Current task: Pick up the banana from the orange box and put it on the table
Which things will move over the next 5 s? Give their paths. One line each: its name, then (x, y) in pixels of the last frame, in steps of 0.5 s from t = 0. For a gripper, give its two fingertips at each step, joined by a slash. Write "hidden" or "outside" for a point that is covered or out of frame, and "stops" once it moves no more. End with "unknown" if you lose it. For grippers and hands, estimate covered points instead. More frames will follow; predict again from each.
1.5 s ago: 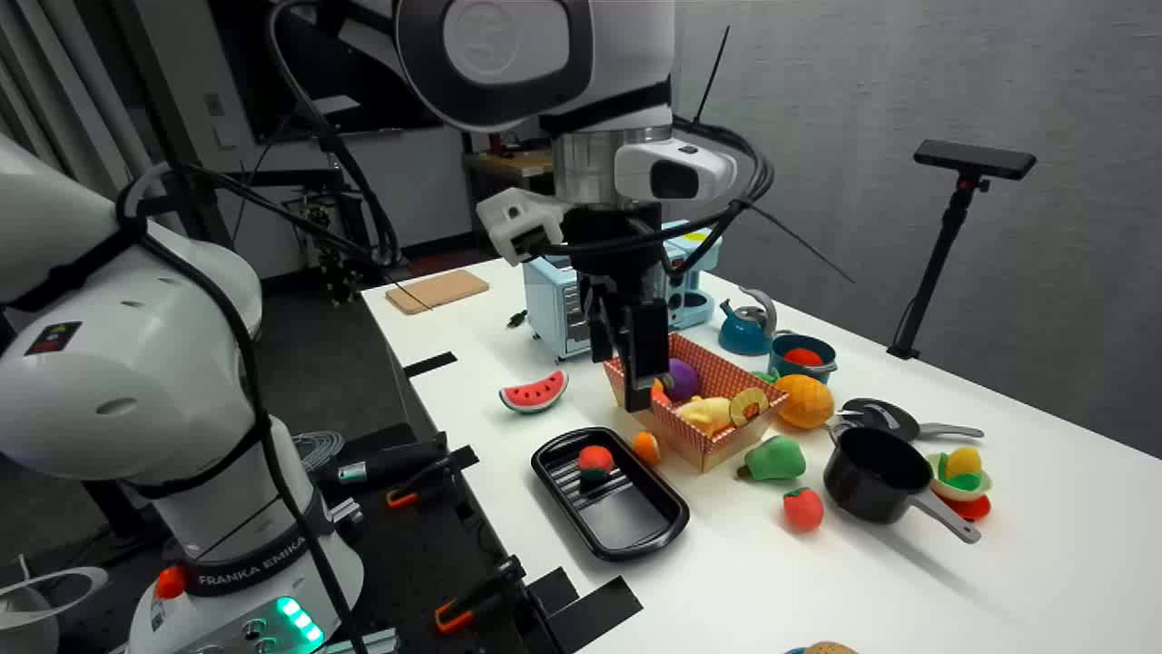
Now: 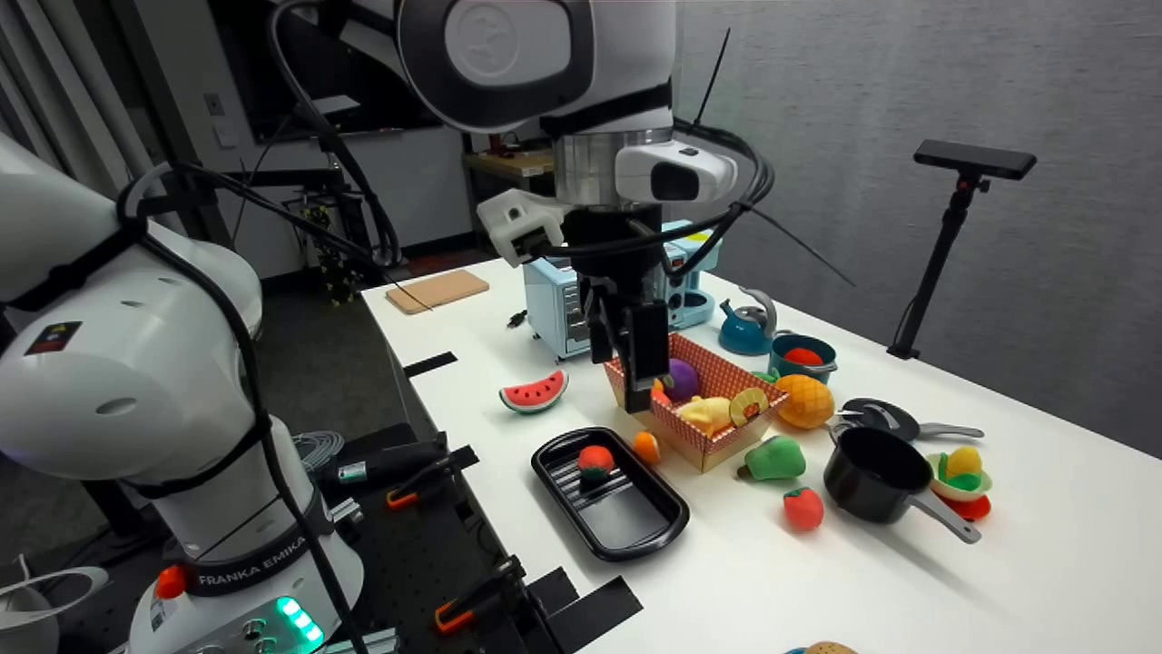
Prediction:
gripper: (640, 408)/(605, 364) (640, 408)/(605, 364) (640, 408)/(605, 364) (640, 409)/(605, 365) (664, 396)/(623, 355) (704, 384)/(657, 347) (767, 334)/(716, 308) (774, 284)/(728, 271) (776, 265)/(731, 260) (770, 262)/(724, 262) (761, 263)/(714, 267)

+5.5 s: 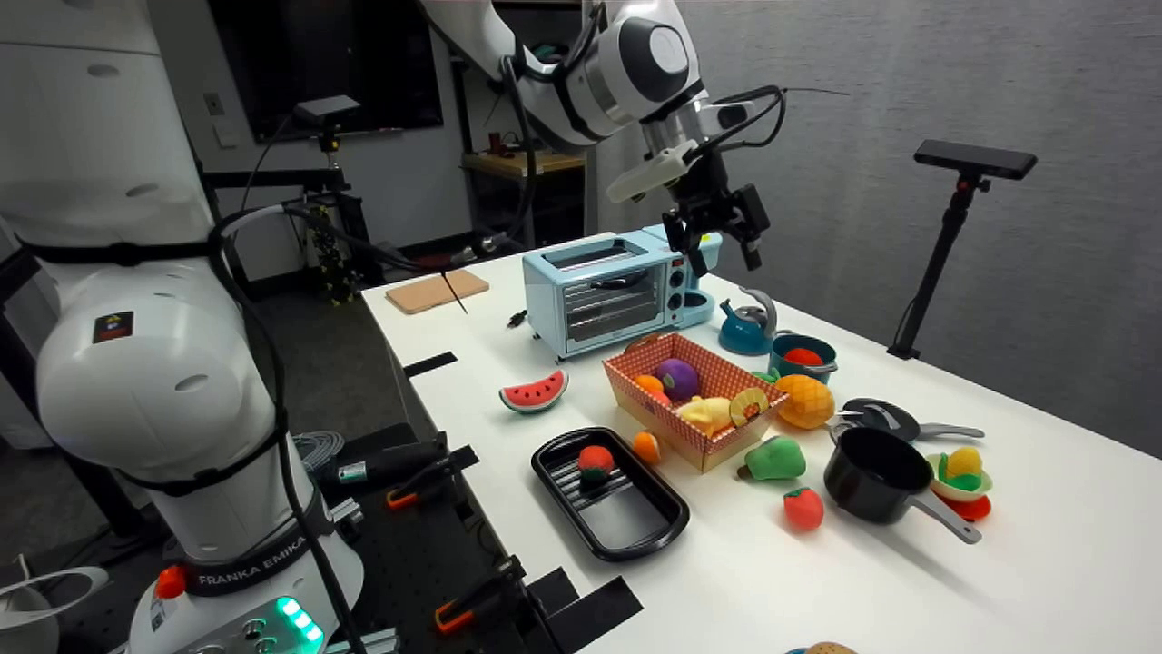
gripper: (755, 267)/(705, 274) (754, 268)/(705, 275) (712, 303)/(662, 300) (688, 327)/(637, 322) (692, 339)/(641, 333) (706, 339)/(655, 334) (715, 346)/(665, 340) (715, 350)/(665, 344) (705, 372)/(656, 362) (704, 379)/(657, 364) (719, 380)/(671, 361)

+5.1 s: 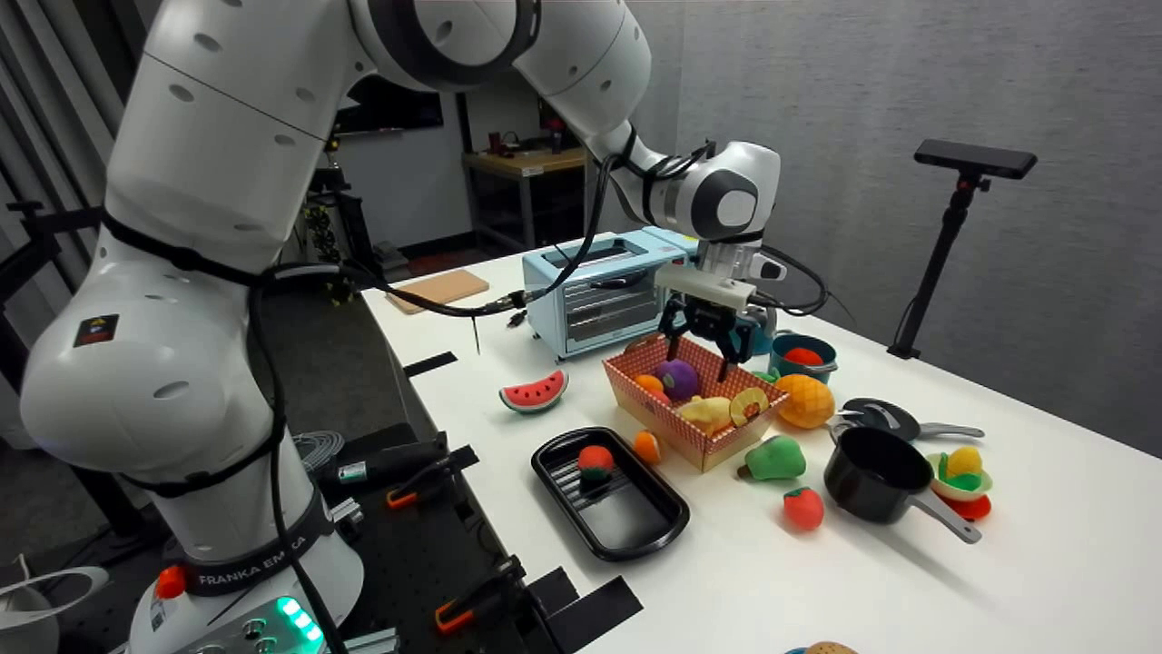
peeled yellow plush banana: (704, 414) (704, 414) (704, 414) (704, 414) (704, 414) (704, 414) (704, 414) (704, 414) (701, 414) (699, 408) (690, 391)
gripper: (720, 380)/(673, 361) (722, 381)/(674, 362) (736, 382)/(687, 362) (733, 380)/(685, 362) (718, 389)/(671, 370) (716, 397)/(669, 377) (720, 407)/(672, 386) (719, 424)/(673, 403) (706, 430)/(684, 419) (700, 425)/(693, 421) (694, 400)/(688, 397)

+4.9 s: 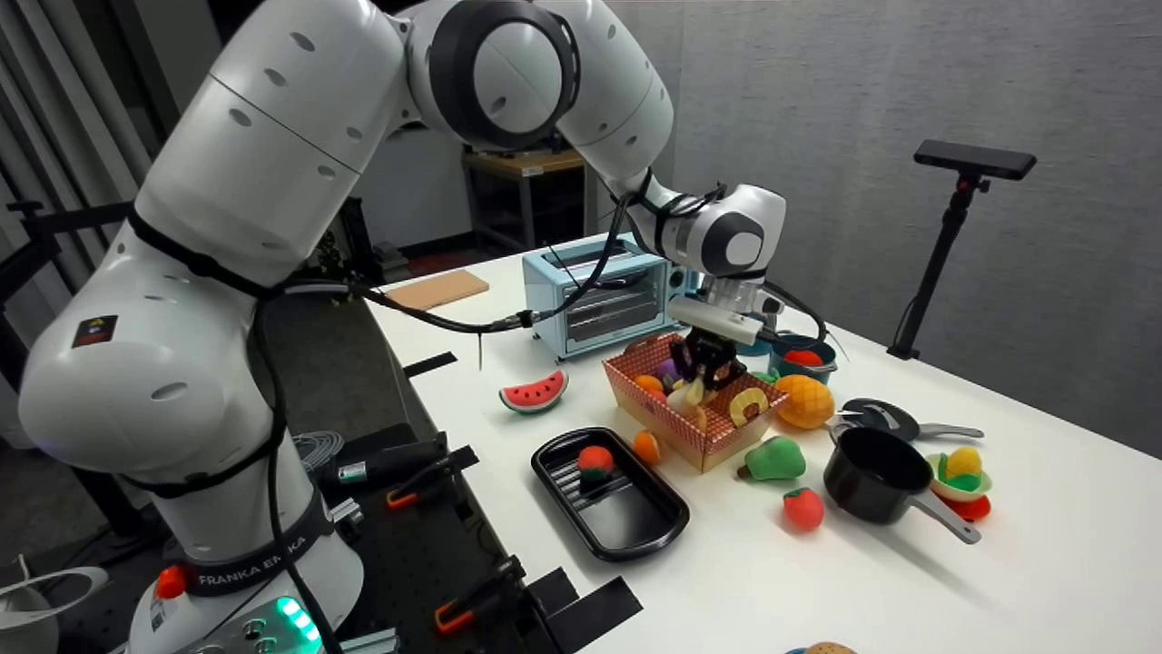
peeled yellow plush banana: (692, 394) (682, 367) (672, 347) (650, 352) (636, 365) (638, 379) (653, 387) (666, 390) stops
gripper: (695, 404)/(689, 401) (687, 374)/(680, 371) (679, 354)/(672, 352) (660, 356)/(653, 353) (644, 373)/(636, 370) (643, 391)/(636, 386) (658, 400)/(650, 394) (676, 404)/(669, 397) (680, 404)/(666, 392) (692, 411)/(649, 371) (693, 408)/(643, 362)

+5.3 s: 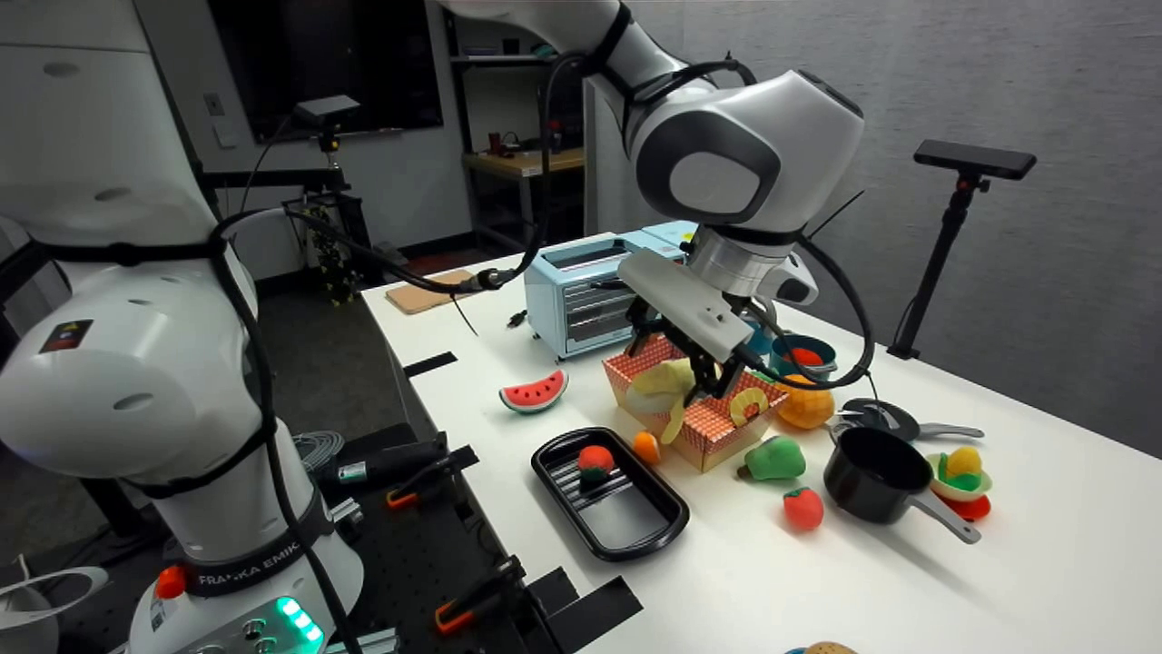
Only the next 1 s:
peeled yellow plush banana: (665, 387) (752, 480) (839, 572)

